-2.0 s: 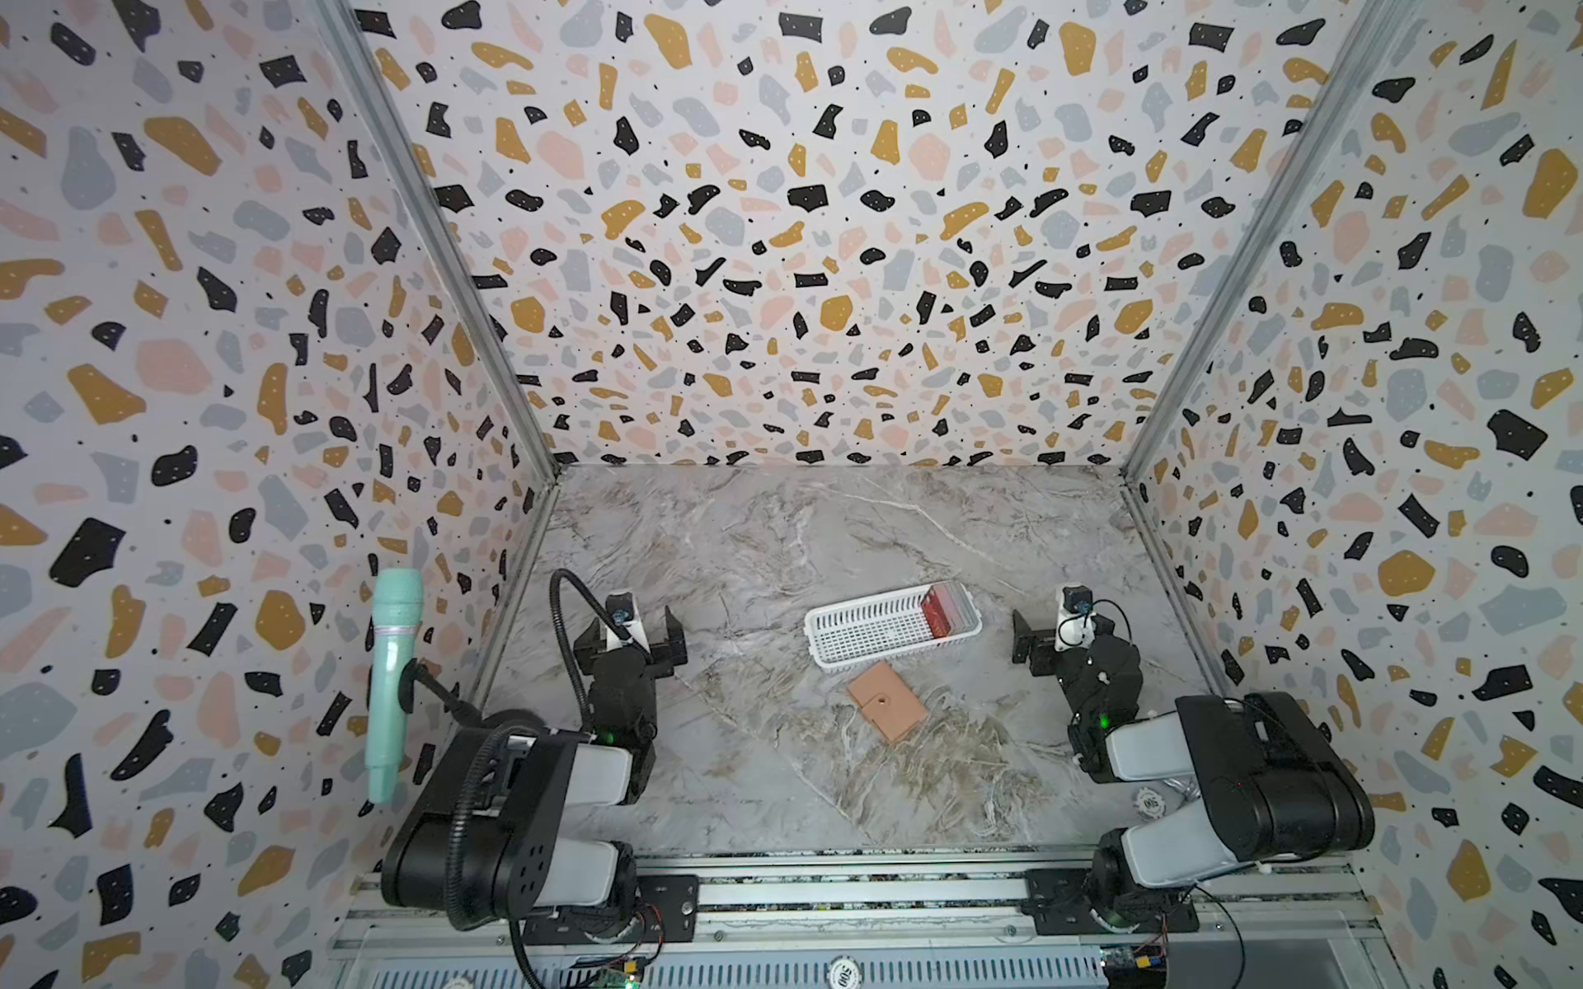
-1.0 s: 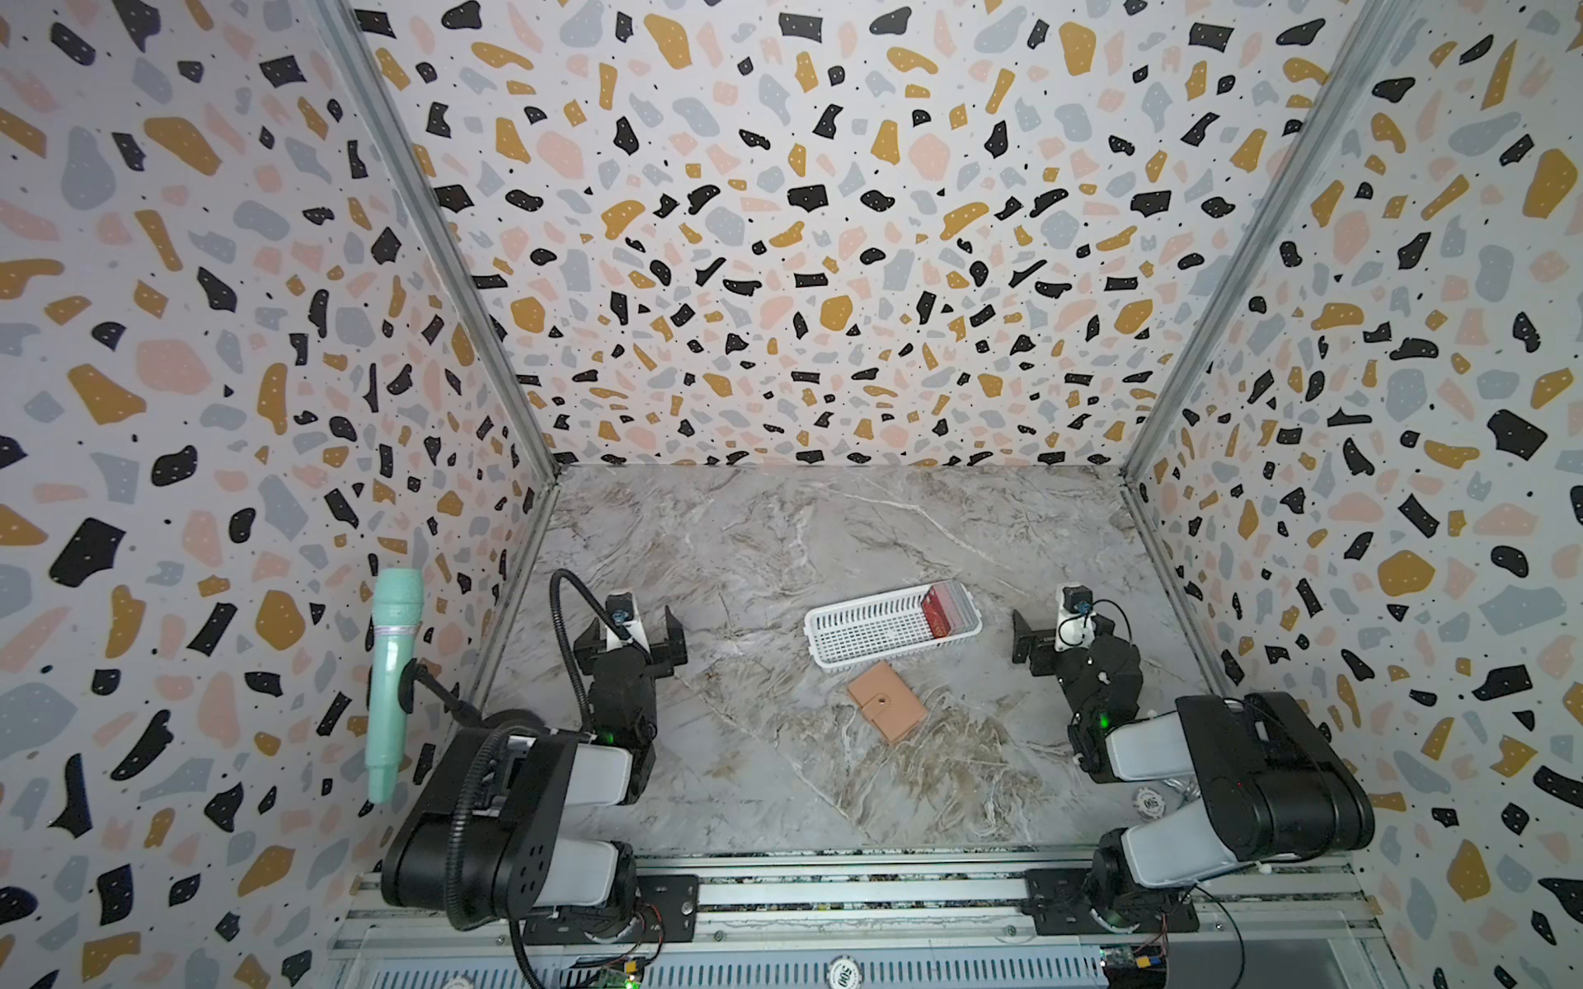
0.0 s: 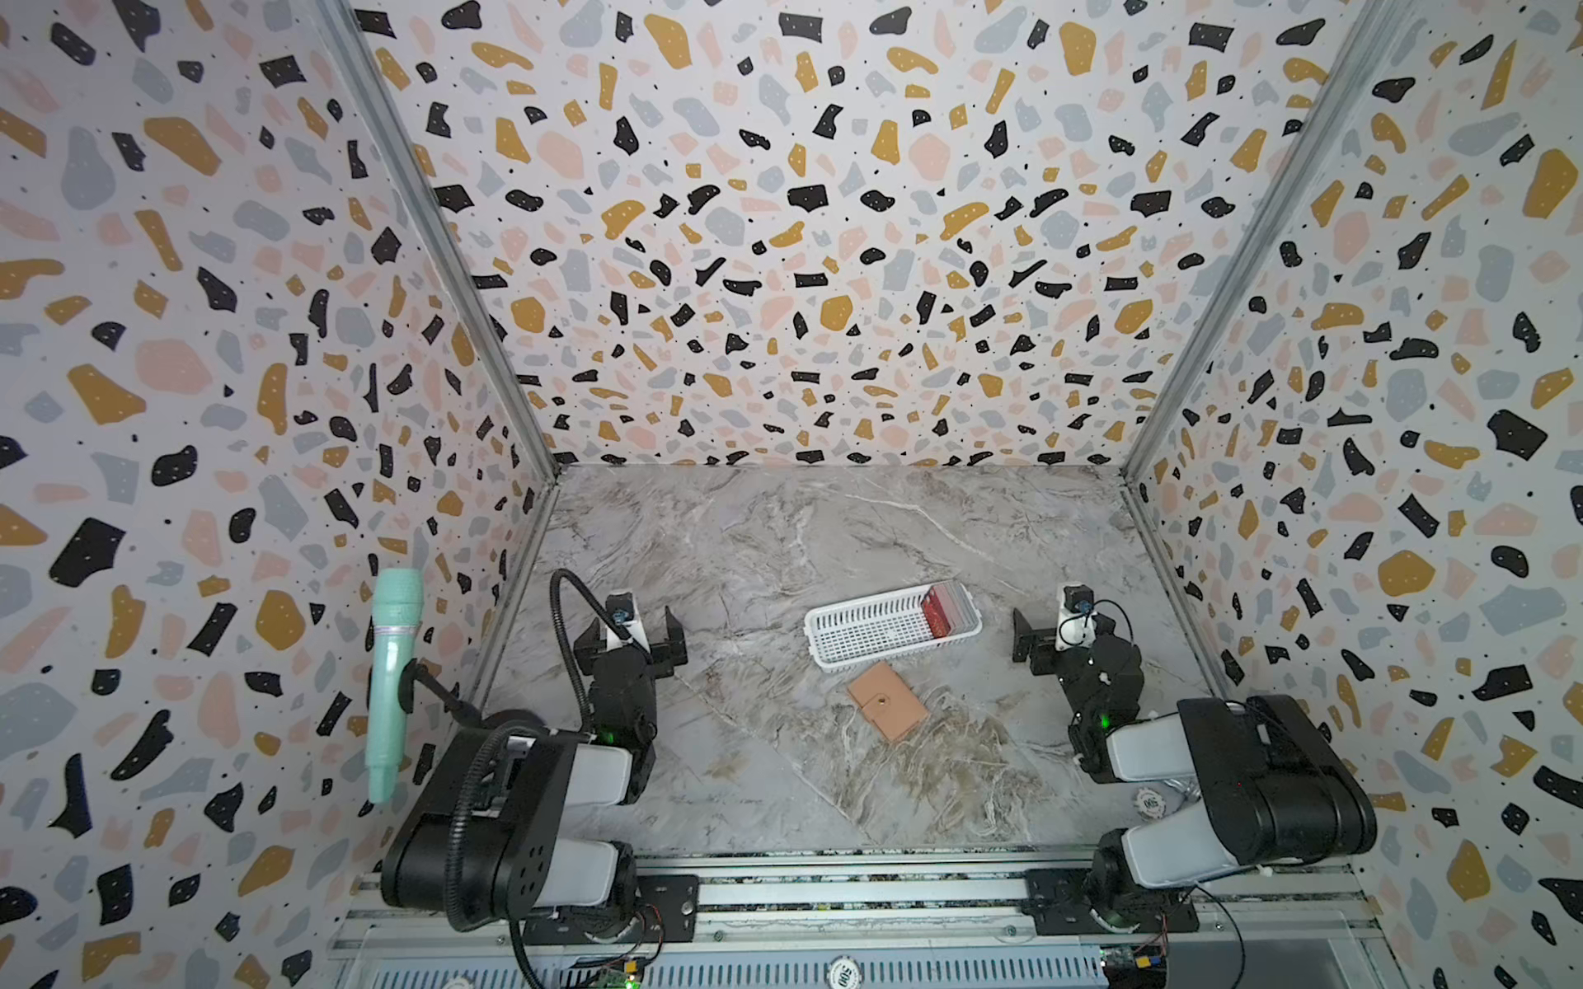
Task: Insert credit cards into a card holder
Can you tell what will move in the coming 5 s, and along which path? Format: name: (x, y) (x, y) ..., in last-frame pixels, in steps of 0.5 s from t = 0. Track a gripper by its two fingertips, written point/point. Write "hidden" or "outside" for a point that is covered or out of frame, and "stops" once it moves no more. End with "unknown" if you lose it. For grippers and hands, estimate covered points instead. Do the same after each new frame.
tan card holder: (888, 702) (888, 702) (888, 702) (888, 702) (886, 703) (883, 706) (878, 711) (880, 720) (896, 726) stops
robot's left gripper: (597, 622)/(662, 611) (596, 601)/(662, 586) (705, 597)/(763, 588) (762, 650)/(810, 642) (773, 662)/(817, 652) (776, 659)/(820, 651) (775, 659)/(819, 652) (776, 658)/(819, 653) (780, 667)/(820, 664) (816, 699)/(849, 697) (836, 708)/(867, 704)
robot's right gripper: (1017, 611)/(1077, 606) (1008, 585)/(1071, 578) (909, 640)/(962, 624) (915, 680)/(933, 678) (910, 677)/(919, 677) (897, 675)/(905, 675) (863, 675)/(870, 673) (833, 695)/(840, 692) (856, 732)/(863, 728) (903, 720)/(914, 717) (929, 728)/(944, 726)

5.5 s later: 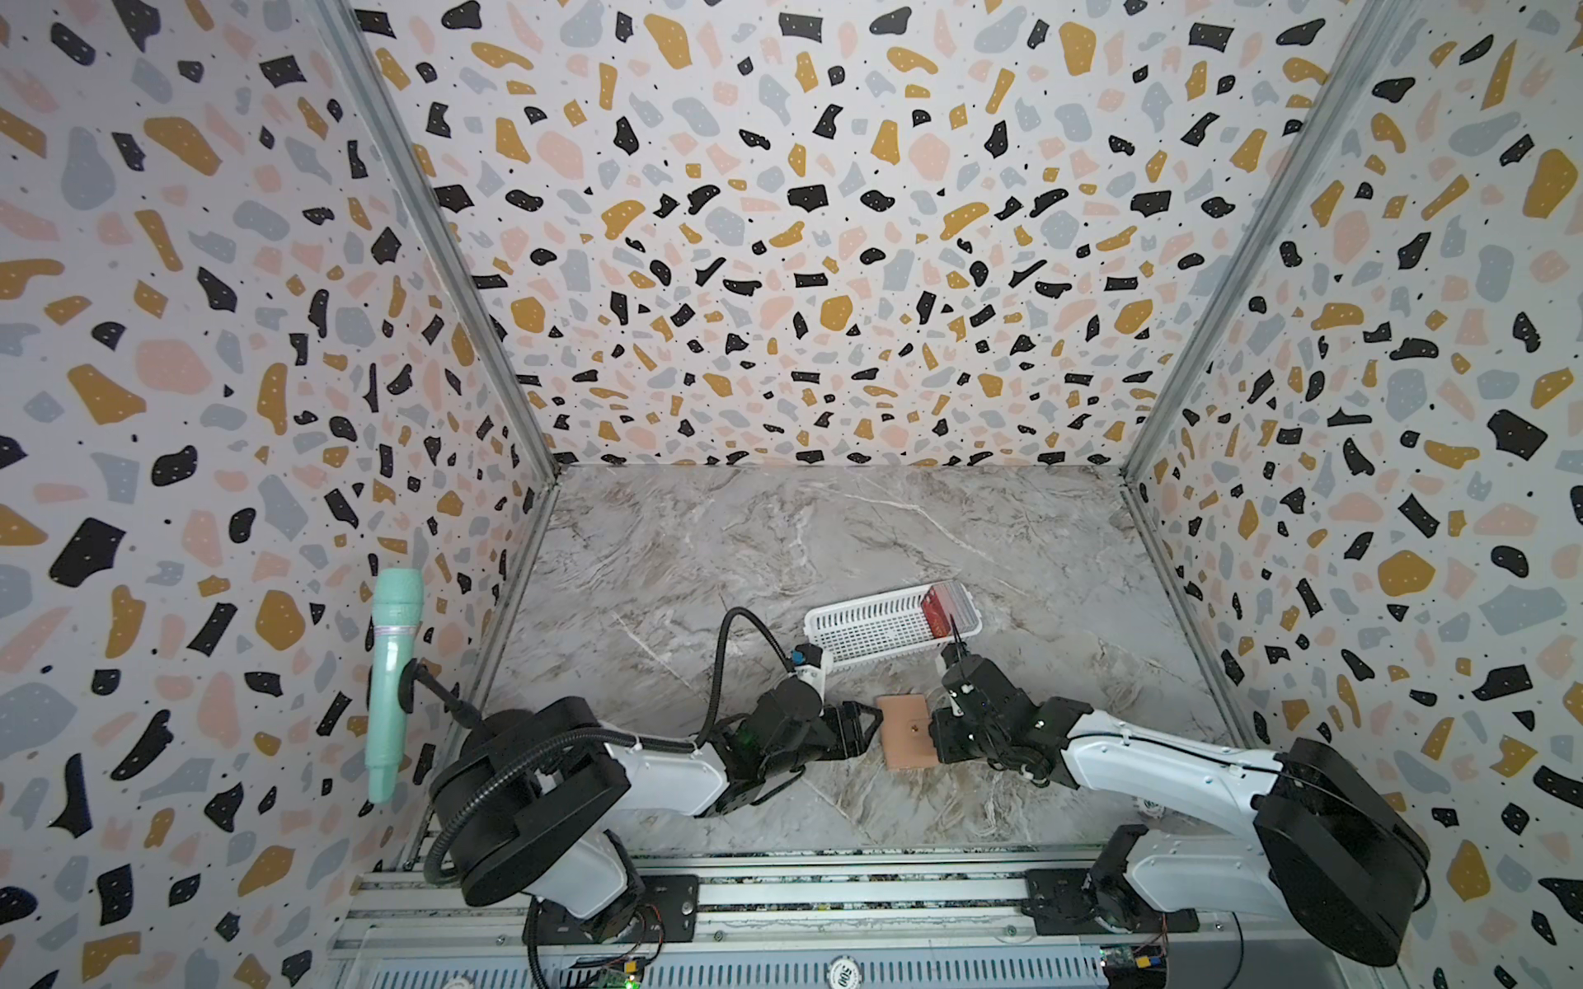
robot's left gripper: (849, 718)/(880, 715) (859, 717)/(889, 713) (866, 728)/(896, 721) (884, 730)/(907, 723) (896, 726)/(904, 723) (897, 723)/(902, 721) (899, 725)/(903, 724) (897, 726)/(900, 725) (897, 726)/(900, 726) (891, 726)/(894, 725) (870, 724)/(893, 720)

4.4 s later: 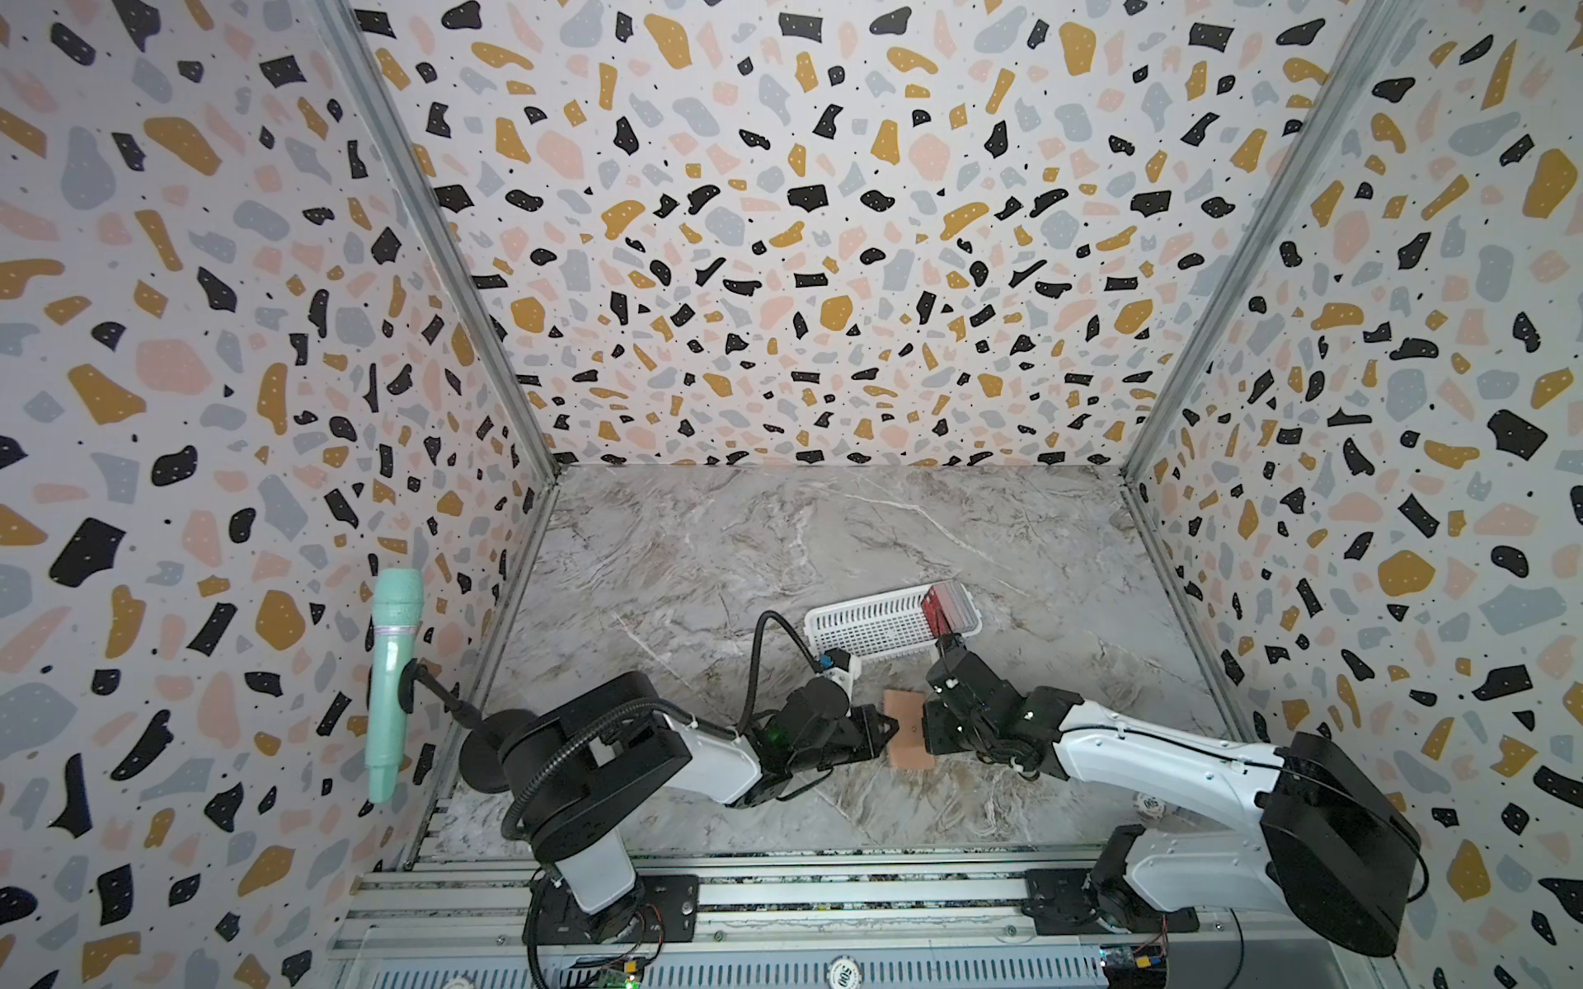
robot's left gripper: (892, 725)/(895, 725) (873, 726)/(892, 723) (872, 718)/(903, 715) (874, 716)/(916, 713) (879, 718)/(908, 715) (874, 722)/(898, 719) (861, 729)/(886, 727) (854, 721)/(877, 719) (873, 713)/(884, 712) (876, 727)/(883, 726) (876, 726)/(882, 726)
robot's right gripper: (930, 720)/(934, 719) (933, 712)/(937, 712) (926, 696)/(930, 695) (922, 687)/(925, 686) (924, 688)/(928, 687) (917, 697)/(931, 694) (907, 728)/(927, 723) (897, 734)/(929, 724) (896, 732)/(928, 722) (927, 715)/(947, 712) (949, 725)/(963, 724)

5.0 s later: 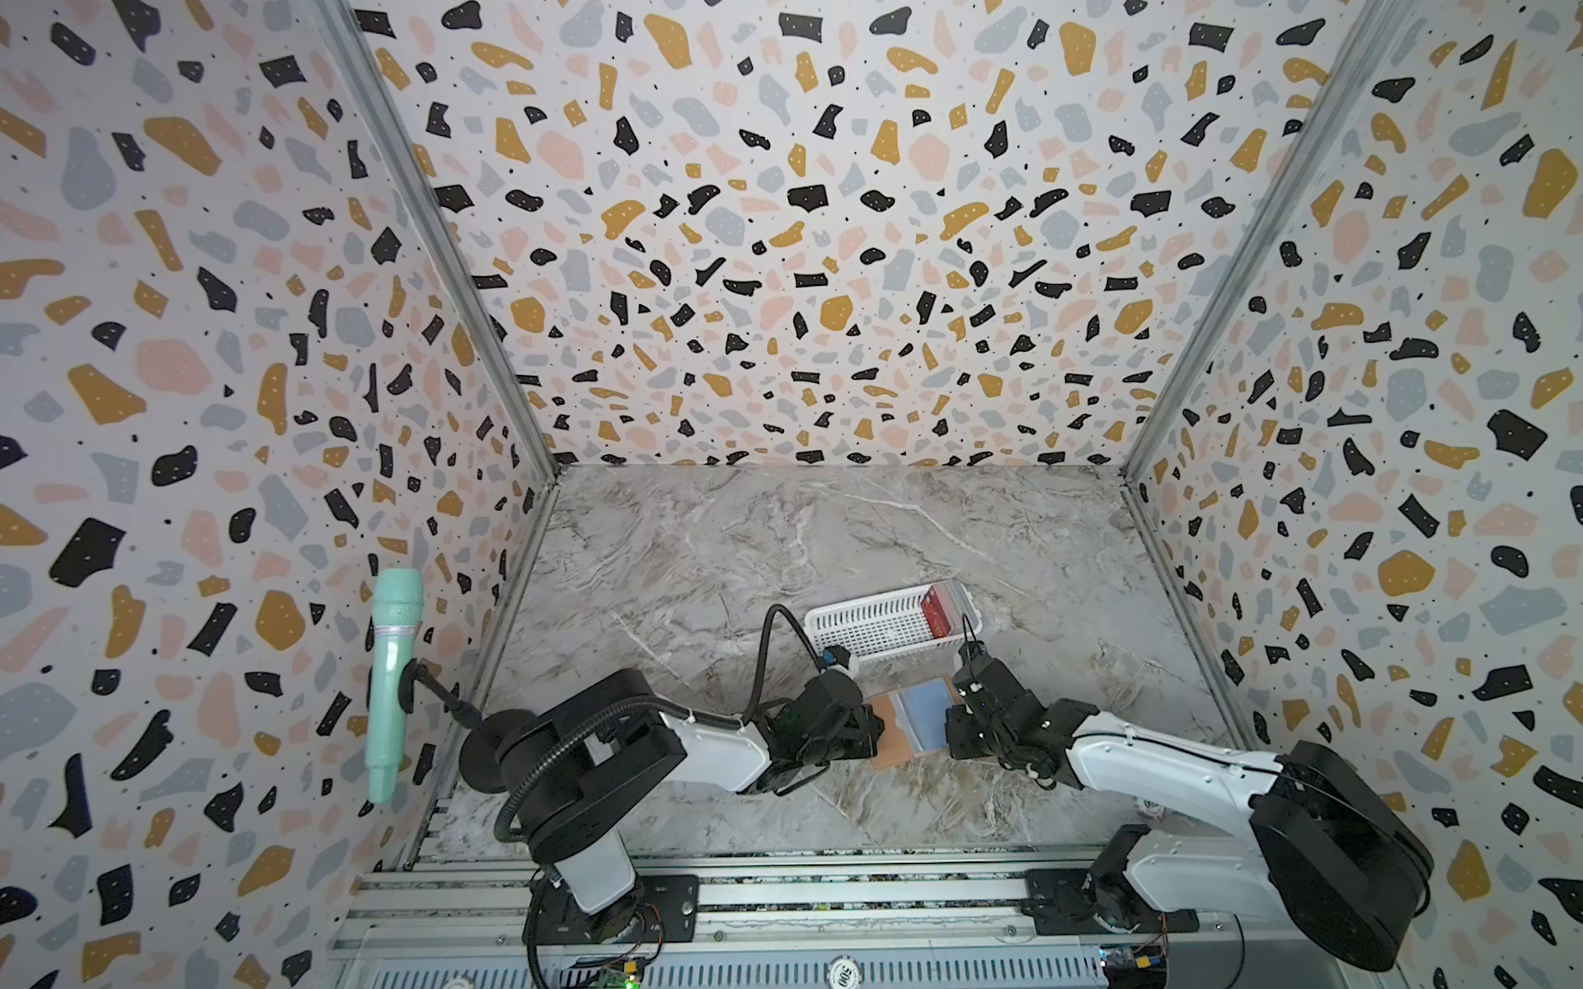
robot's left gripper: (876, 726)/(882, 726) (875, 714)/(882, 715) (887, 723)/(896, 723) (888, 727)/(896, 727) (887, 722)/(898, 723) (895, 691)/(916, 693) (903, 657)/(929, 659) (892, 636)/(919, 637) (901, 633)/(924, 634) (905, 628)/(924, 628) (914, 624)/(930, 623)
robot's right gripper: (949, 725)/(963, 724) (937, 738)/(949, 736) (946, 731)/(958, 730) (948, 732)/(959, 731) (943, 714)/(955, 713) (949, 649)/(983, 647) (946, 611)/(1001, 607) (932, 610)/(986, 604) (929, 616)/(978, 609) (937, 615)/(981, 609) (941, 609)/(984, 604)

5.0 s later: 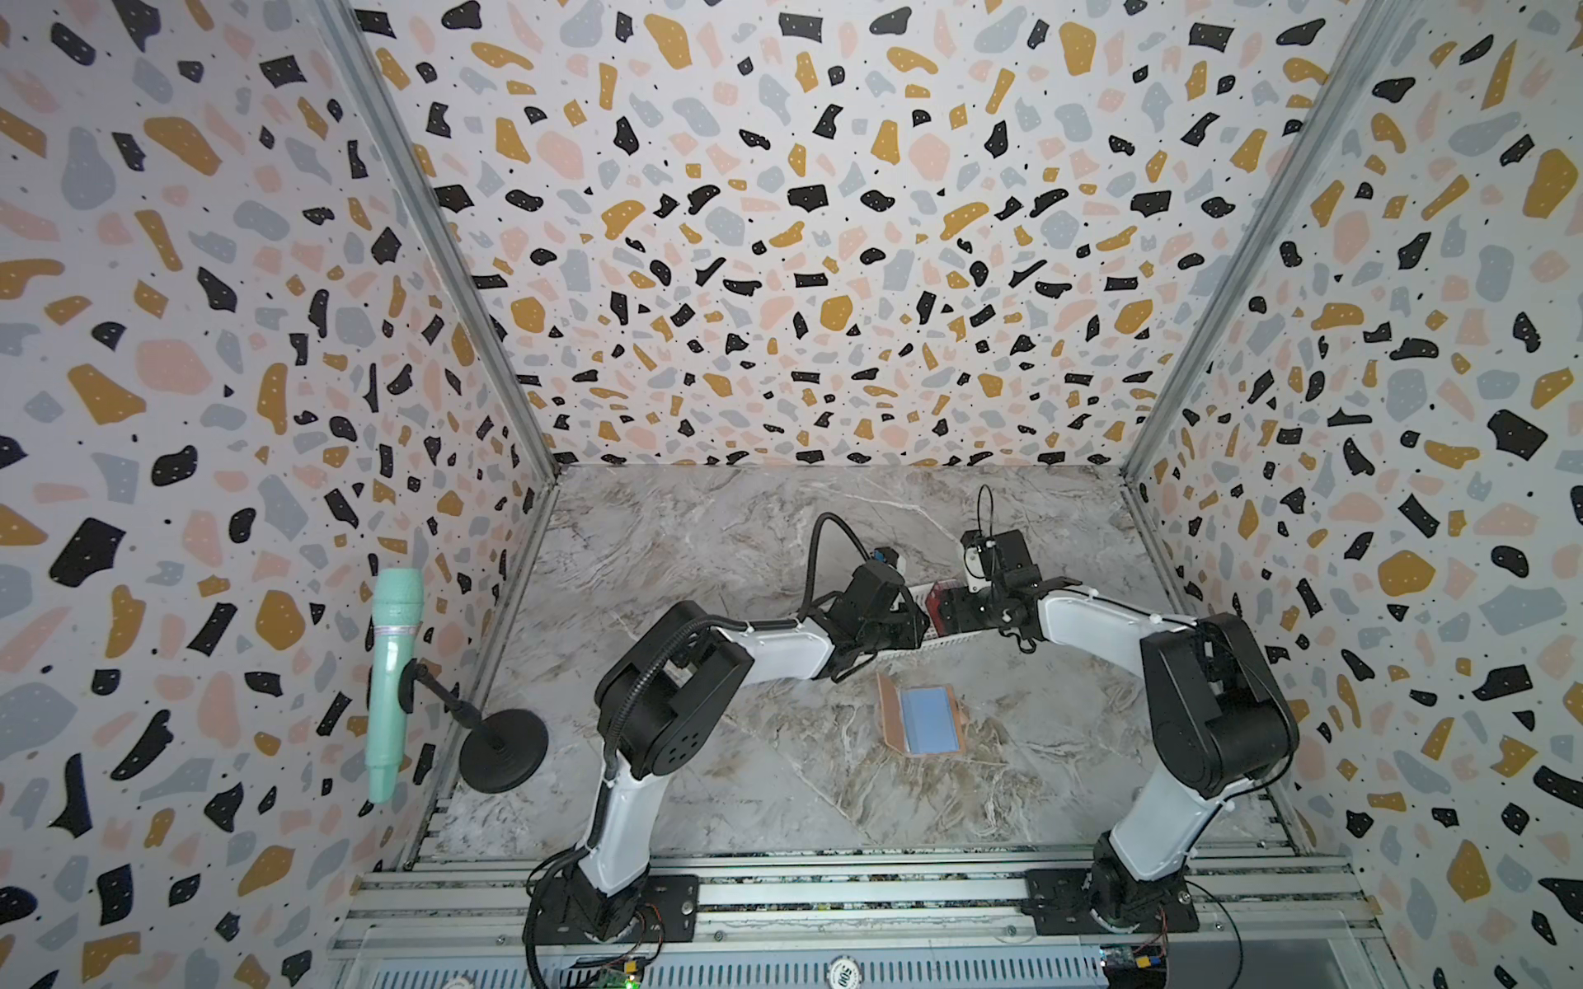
robot's right gripper: (941, 609)/(984, 604) (941, 608)/(985, 603) (942, 607)/(985, 602) (942, 596)/(989, 590) (950, 598)/(968, 596) (945, 609)/(958, 607) (947, 608)/(954, 607) (947, 609)/(952, 608) (947, 608)/(951, 608) (949, 610)/(953, 609) (944, 610)/(979, 606)

